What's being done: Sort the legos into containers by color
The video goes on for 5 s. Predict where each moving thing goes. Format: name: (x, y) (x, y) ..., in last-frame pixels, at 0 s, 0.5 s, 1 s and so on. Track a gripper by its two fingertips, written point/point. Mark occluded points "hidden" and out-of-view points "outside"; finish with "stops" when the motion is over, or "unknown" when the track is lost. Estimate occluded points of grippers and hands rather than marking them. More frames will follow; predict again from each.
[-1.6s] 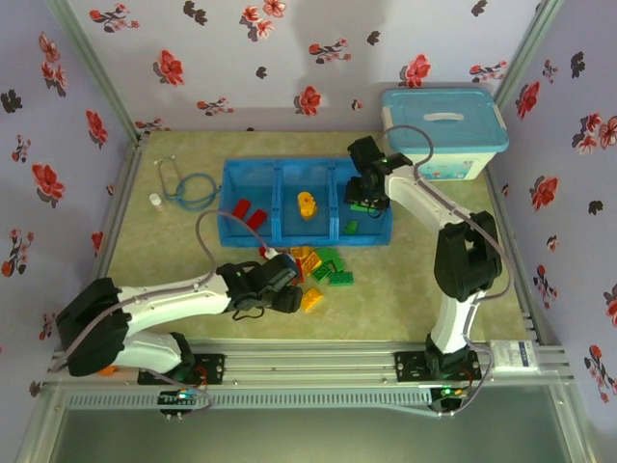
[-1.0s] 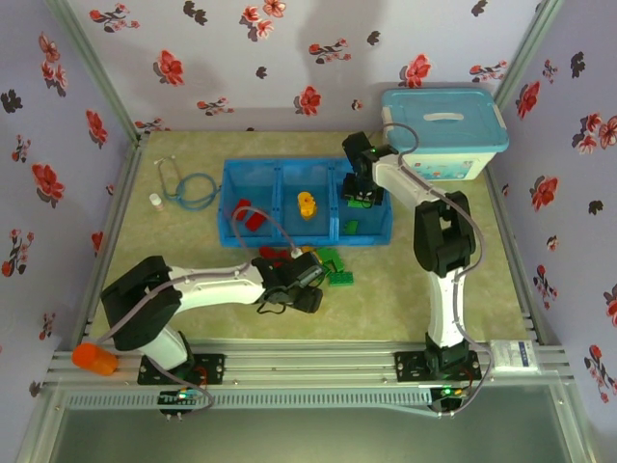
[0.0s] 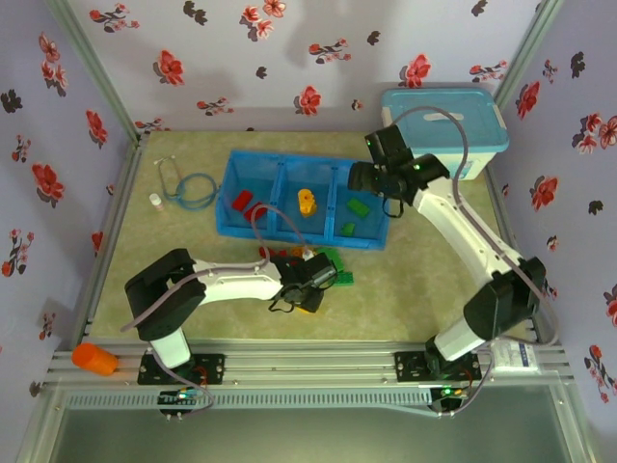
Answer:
chunky yellow brick: (308, 304) (306, 262) (304, 221) (303, 205) (304, 203) (304, 199) (304, 194) stops
robot's left gripper: (304, 296)/(314, 300) (302, 245)/(312, 248) (294, 200)/(304, 202) (294, 197)/(305, 199) (294, 187)/(315, 192) (264, 180)/(289, 184) (232, 230)/(257, 233) (234, 267)/(258, 269) (253, 268)/(275, 266) (258, 253)/(276, 248) (259, 252)/(272, 248)
robot's right gripper: (358, 180)/(387, 185) (371, 224)/(398, 230) (378, 254)/(404, 262) (378, 257)/(404, 266) (376, 259)/(402, 267) (382, 259)/(404, 266) (384, 240)/(405, 246) (377, 231)/(398, 236) (360, 255)/(383, 260) (365, 263)/(387, 269) (369, 266)/(391, 272)

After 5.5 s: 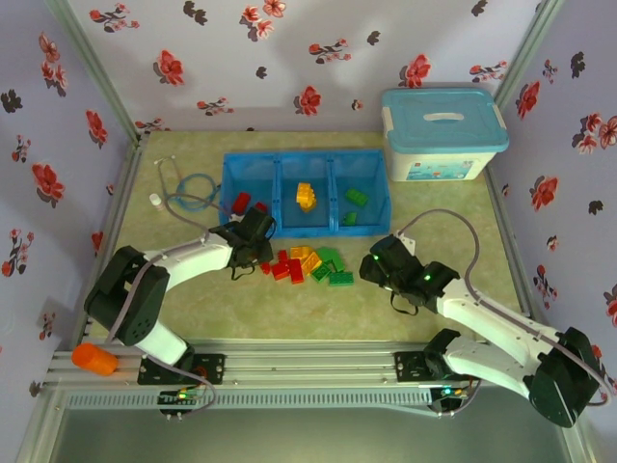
curved red brick: (264, 264) (259, 240) (254, 216) (252, 198) (260, 189) (267, 185) stops
long yellow brick: (310, 263) (310, 263) (310, 263) (310, 263) (310, 263) (310, 263) (310, 263) (310, 263) (310, 263) (310, 263) (315, 226)
robot's left gripper: (254, 255)/(264, 252) (258, 262)/(266, 260) (250, 215)/(258, 213) (248, 189)/(256, 187) (245, 182)/(260, 179) (231, 179)/(249, 175) (227, 234)/(246, 231) (222, 267)/(240, 264) (218, 273)/(236, 269) stops
robot's right gripper: (368, 265)/(390, 272) (368, 266)/(389, 272) (368, 266)/(389, 273) (367, 266)/(388, 273) (368, 269)/(389, 276) (360, 271)/(383, 276) (332, 265)/(356, 266) (313, 261)/(330, 260) (311, 259)/(321, 259) (314, 259)/(317, 259) (318, 225)/(320, 225)

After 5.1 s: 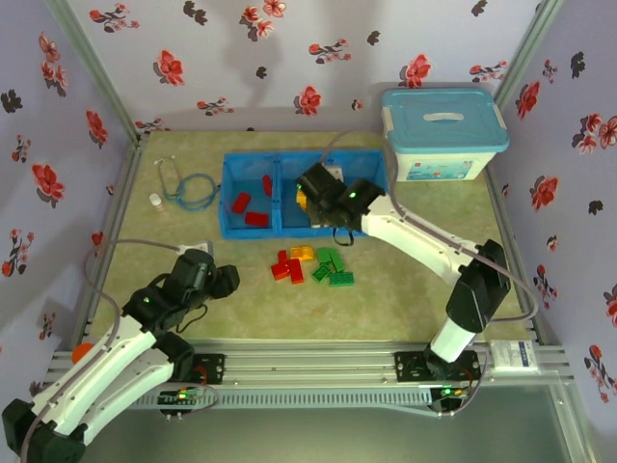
chunky yellow brick: (304, 192) (304, 192) (295, 197) (290, 200) stops
long yellow brick: (316, 218) (323, 178) (316, 204) (311, 219) stops
chunky red brick: (281, 271) (281, 271) (281, 271) (281, 271) (281, 271) (281, 271) hidden hidden hidden hidden (262, 198)
robot's left gripper: (215, 277)/(234, 272) (213, 279)/(231, 275) (213, 280)/(232, 276) (222, 283)/(243, 280) (242, 281)/(265, 280) (260, 272)/(283, 271) (269, 268)/(291, 267) (272, 267)/(285, 266) (265, 264)/(277, 263) (241, 226)/(252, 223) (235, 196)/(246, 193)
robot's right gripper: (324, 211)/(326, 211) (332, 173)/(333, 173) (314, 173)/(324, 173) (316, 182)/(331, 182) (315, 199)/(337, 198) (336, 231)/(357, 233) (354, 260)/(374, 264) (357, 259)/(376, 264) (358, 262)/(377, 267) (357, 266)/(376, 271) (359, 270)/(378, 276)

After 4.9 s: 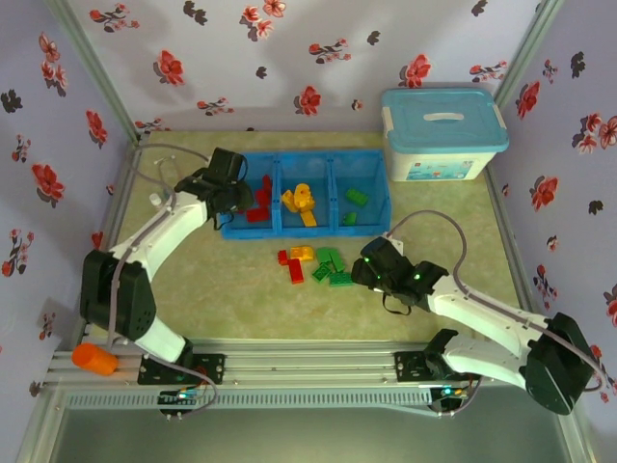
chunky red brick: (262, 198) hidden hidden (249, 183) (249, 183) (249, 183) (249, 183) hidden hidden (249, 183) (249, 183)
long red brick: (296, 271) (296, 271) hidden hidden hidden hidden hidden hidden (264, 216) (266, 218) hidden
robot's left gripper: (235, 200)/(245, 197) (235, 196)/(250, 191) (230, 230)/(251, 226) (222, 255)/(243, 251) (216, 262)/(237, 258) (211, 267)/(232, 261) (205, 270)/(227, 264) (203, 271)/(225, 266) (205, 272)/(226, 267) (224, 275)/(248, 272) (247, 264)/(271, 263)
robot's right gripper: (359, 270)/(378, 275) (359, 270)/(379, 275) (333, 271)/(357, 272) (294, 276)/(316, 273) (290, 278)/(306, 274) (296, 274)/(304, 272) (263, 219)/(272, 217) (257, 205)/(265, 204) (246, 198)/(267, 195) (266, 195)/(290, 191) (317, 220)/(343, 219)

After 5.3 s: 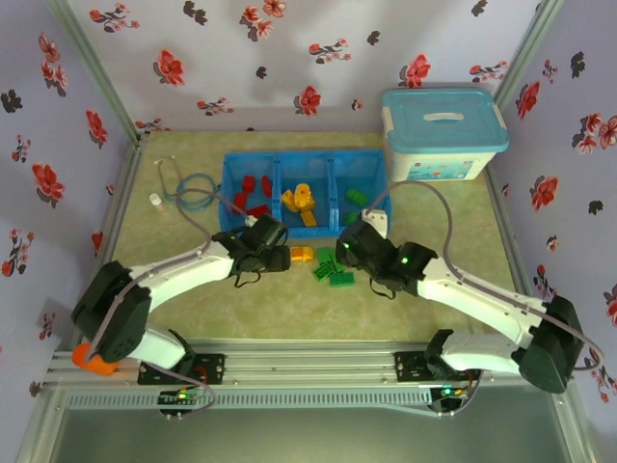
small red brick: hidden hidden hidden hidden hidden (238, 211) (251, 223) hidden hidden hidden hidden
robot's left gripper: (260, 260)/(283, 258) (273, 256)/(293, 255) (278, 255)/(290, 255) (273, 256)/(280, 256) (242, 217)/(249, 215) (229, 194)/(251, 189) (253, 212)/(277, 211) (276, 247)/(295, 247) (281, 254)/(299, 254) (286, 249)/(304, 249) (289, 248)/(307, 248)
robot's right gripper: (345, 244)/(371, 246) (367, 260)/(391, 265) (371, 262)/(395, 267) (371, 262)/(395, 268) (371, 265)/(395, 271) (372, 265)/(395, 271) (372, 269)/(394, 275) stops

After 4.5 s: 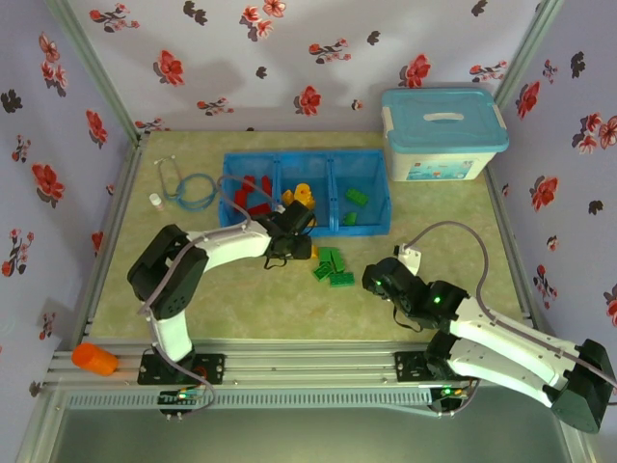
small yellow brick: hidden hidden hidden hidden hidden (306, 193) (312, 179) stops
robot's left gripper: (286, 250)/(304, 249) (289, 248)/(307, 248) (291, 252)/(301, 252) (292, 216)/(302, 216) (287, 186)/(297, 186) (282, 183)/(305, 185) (265, 215)/(289, 217) (240, 261)/(263, 261) (228, 271)/(251, 269) stops
robot's right gripper: (372, 272)/(393, 278) (371, 272)/(393, 278) (371, 272)/(393, 278) (372, 273)/(393, 280) (372, 273)/(393, 280) (371, 273)/(393, 280) (357, 259)/(381, 264) (317, 248)/(340, 248) (302, 251)/(319, 249) (308, 251)/(324, 249) (311, 250)/(322, 248)

